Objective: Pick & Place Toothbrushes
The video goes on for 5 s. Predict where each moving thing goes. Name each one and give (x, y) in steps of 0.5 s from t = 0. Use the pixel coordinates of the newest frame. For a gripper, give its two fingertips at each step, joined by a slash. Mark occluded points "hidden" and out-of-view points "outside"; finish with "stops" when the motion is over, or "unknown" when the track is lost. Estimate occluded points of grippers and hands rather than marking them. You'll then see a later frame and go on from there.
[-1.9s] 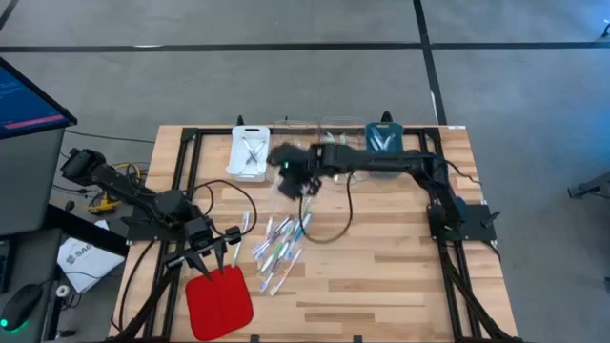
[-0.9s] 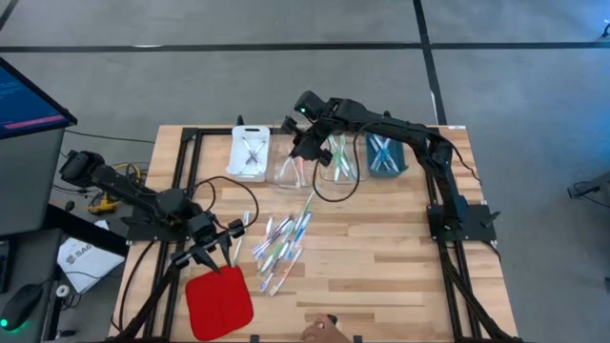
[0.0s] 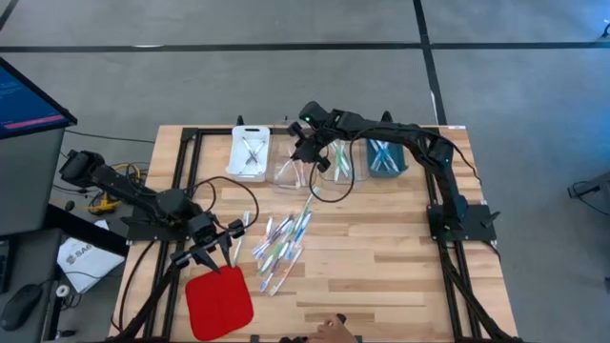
orange toothbrush: (290, 162) (297, 165) (309, 167) stops
robot's left gripper: (230, 269)/(221, 274) (232, 267)/(223, 273) (247, 248)/(241, 254) (250, 242)/(244, 248) (250, 243)/(244, 249) (245, 250)/(238, 256) (241, 256)/(233, 262) (239, 262)/(232, 268) (262, 282)/(257, 288) (273, 290)/(272, 297) (291, 270)/(292, 273)
robot's right gripper: (292, 159)/(292, 159) (298, 165)/(298, 165) (310, 169)/(309, 169) (309, 166)/(305, 163) (303, 162)/(298, 156) (289, 154)/(286, 145) (296, 213)/(291, 208) (300, 282)/(296, 278) (285, 297)/(284, 296) (306, 327)/(306, 327) (317, 327)/(317, 326)

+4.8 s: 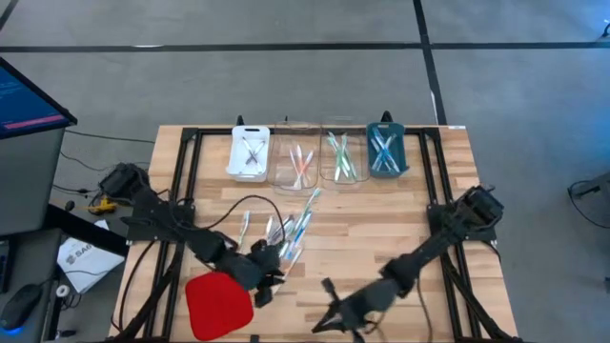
pink toothbrush: (286, 272) (286, 272) (287, 273) (288, 271) (293, 224) (300, 152) (300, 144) (300, 150) (303, 159) (305, 164) (305, 165)
robot's left gripper: (283, 276)/(284, 281) (287, 264)/(290, 269) (285, 266)/(288, 272) (286, 266)/(287, 267) (295, 243)/(296, 243) (298, 137)/(298, 137) (301, 147)/(301, 147) (300, 153)/(300, 153) (296, 155)/(301, 155) (296, 143)/(303, 146) (287, 163)/(291, 170)
robot's right gripper: (311, 332)/(311, 332) (320, 331)/(320, 331) (326, 332)/(326, 332) (326, 332)/(326, 332) (326, 332)/(326, 332) (323, 329)/(323, 329) (323, 330)/(323, 330) (323, 330)/(323, 330) (323, 330)/(322, 330) (322, 329)/(322, 329) (322, 323)/(322, 323)

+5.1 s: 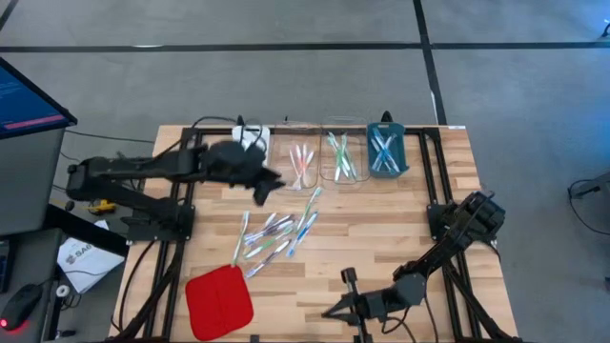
robot's left gripper: (281, 175)/(285, 182) (277, 210)/(277, 218) (273, 217)/(269, 227) (278, 214)/(276, 225) (296, 212)/(296, 223) (296, 200)/(297, 210) (277, 209)/(279, 218) (267, 224)/(269, 230) (275, 204)/(276, 210) (280, 223)/(281, 228) (275, 229)/(276, 234)
robot's right gripper: (321, 316)/(321, 316) (319, 245)/(319, 245) (305, 225)/(305, 225) (303, 223)/(303, 223) (306, 209)/(306, 209) (307, 219)/(308, 214) (305, 210)/(307, 205) (304, 195)/(306, 191) (304, 197)/(306, 193) (305, 211)/(307, 206) (306, 213)/(307, 208)

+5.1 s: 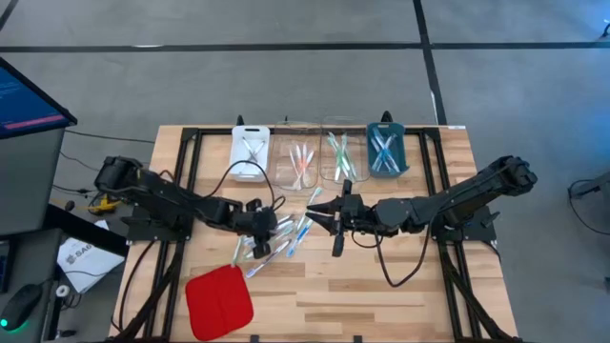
gray toothbrush: (269, 228) (269, 228) (267, 225) (268, 224) (268, 224) (265, 207) (253, 154) (252, 154) (251, 156) stops
robot's left gripper: (273, 229)/(274, 234) (271, 230)/(272, 235) (269, 231)/(270, 236) (269, 234)/(269, 235) (272, 231)/(272, 231) (267, 207)/(268, 207) (251, 152)/(251, 152) (250, 158)/(250, 159) (249, 157)/(250, 158) (245, 146)/(250, 149) (253, 168)/(255, 172)

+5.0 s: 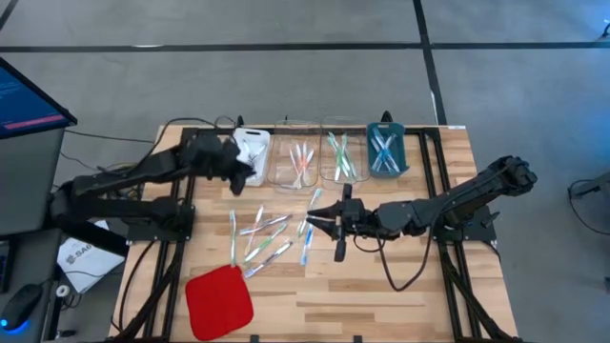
gray and purple toothbrush: (265, 225) (265, 225) (265, 225) (267, 225) (266, 222) (259, 200) (250, 153) (249, 152) (249, 156) stops
robot's left gripper: (253, 168)/(255, 172) (254, 212)/(256, 217) (264, 223)/(266, 228) (264, 224)/(266, 230) (266, 225)/(267, 226) (265, 196)/(265, 197) (244, 150)/(244, 151) (244, 157)/(245, 157) (244, 160)/(245, 161) (240, 150)/(246, 154) (217, 163)/(217, 163)

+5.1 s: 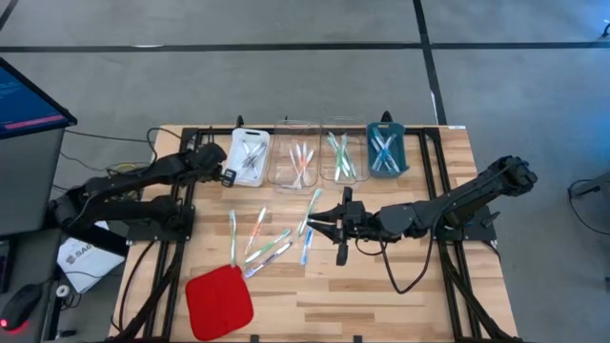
robot's left gripper: (218, 168)/(218, 168) (225, 173)/(225, 173) (222, 172)/(222, 172) (226, 186)/(226, 186) (228, 200)/(228, 200) (249, 221)/(249, 221) (256, 277)/(256, 277) (260, 309)/(260, 309) (272, 264)/(272, 265) (240, 233)/(243, 236) (228, 230)/(236, 236)

